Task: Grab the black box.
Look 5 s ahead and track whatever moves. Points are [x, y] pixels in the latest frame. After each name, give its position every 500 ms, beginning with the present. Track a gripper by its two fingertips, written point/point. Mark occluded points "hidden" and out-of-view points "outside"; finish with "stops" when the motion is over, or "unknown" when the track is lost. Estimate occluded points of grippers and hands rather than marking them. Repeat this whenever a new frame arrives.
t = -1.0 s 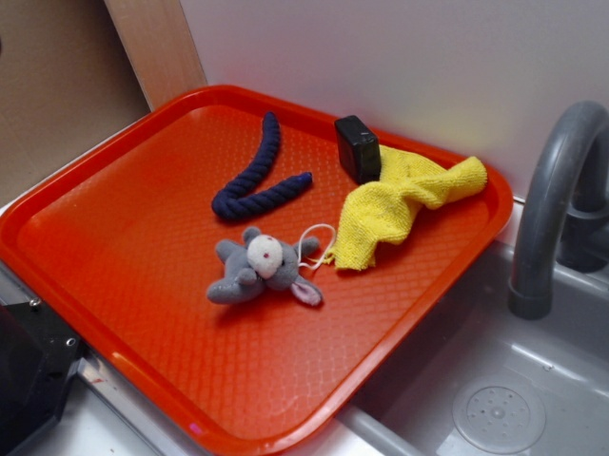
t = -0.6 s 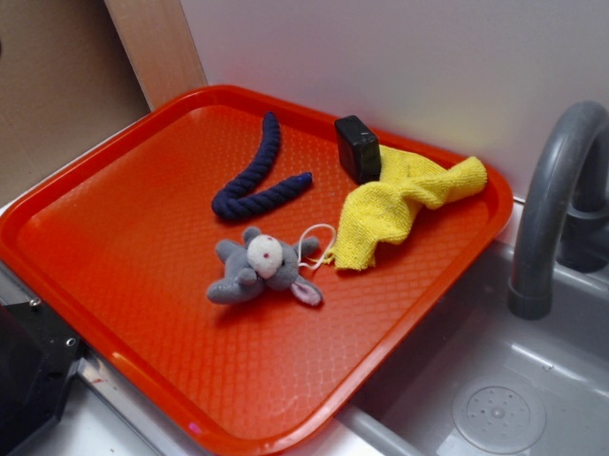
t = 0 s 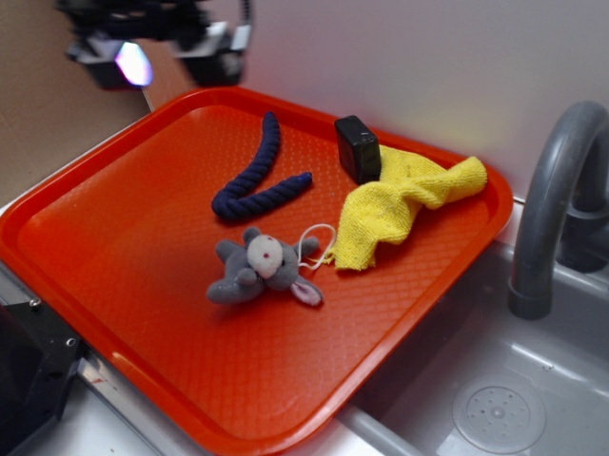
black box: [358, 149] [358, 149] [358, 149] [359, 149] [363, 148] [364, 146] [316, 148] [295, 144] stops
robot's right gripper: [147, 83]/[218, 78] [202, 108]/[278, 79] [263, 132]/[338, 105] [305, 134]/[375, 114] [322, 148]/[390, 130] [345, 157]/[402, 146] [304, 168]/[339, 167] [239, 155]/[270, 157] [233, 103]/[272, 109] [268, 97]/[274, 126] [316, 118]/[300, 162]

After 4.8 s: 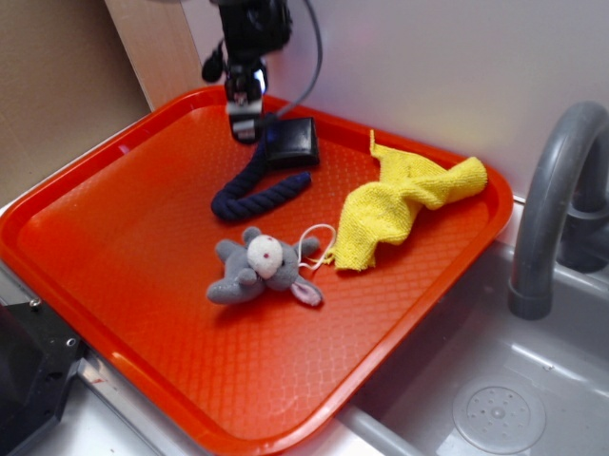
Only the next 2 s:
black box: [291, 143] [291, 145] [293, 151] [272, 153] [183, 79]
robot's right gripper: [300, 102]/[290, 144] [331, 135]/[316, 177] [331, 153]/[324, 197] [300, 159]/[316, 195] [214, 77]/[240, 104]

